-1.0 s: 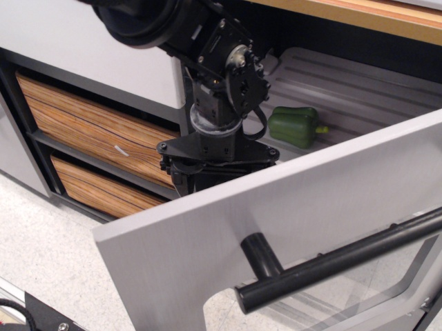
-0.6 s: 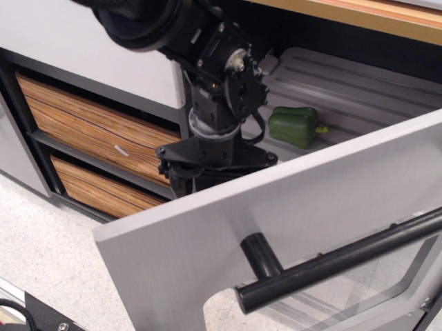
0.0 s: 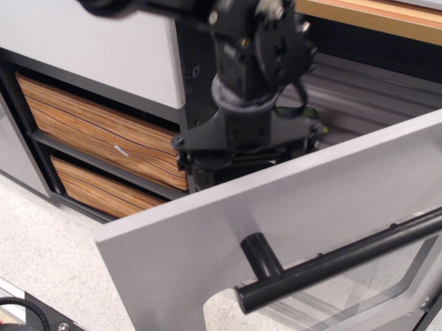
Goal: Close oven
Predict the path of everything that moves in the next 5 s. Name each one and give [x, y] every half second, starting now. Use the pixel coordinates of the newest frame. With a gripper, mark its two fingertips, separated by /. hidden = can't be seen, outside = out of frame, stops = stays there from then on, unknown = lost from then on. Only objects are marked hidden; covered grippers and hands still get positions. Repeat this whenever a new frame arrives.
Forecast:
gray oven door with window and black handle: [300, 269] [300, 269] [300, 269] [300, 269] [300, 269] [297, 263] [293, 237] [297, 180] [309, 152] [314, 147] [315, 146]
black robot gripper: [211, 215]/[292, 195] [240, 186]/[329, 161] [256, 160]/[358, 134] [274, 209]/[382, 182] [298, 285]/[404, 258] [314, 263]/[404, 227] [290, 219]/[376, 192] [252, 174]/[340, 147] [254, 238]/[331, 229] [266, 235]/[331, 223] [274, 223]/[336, 212]

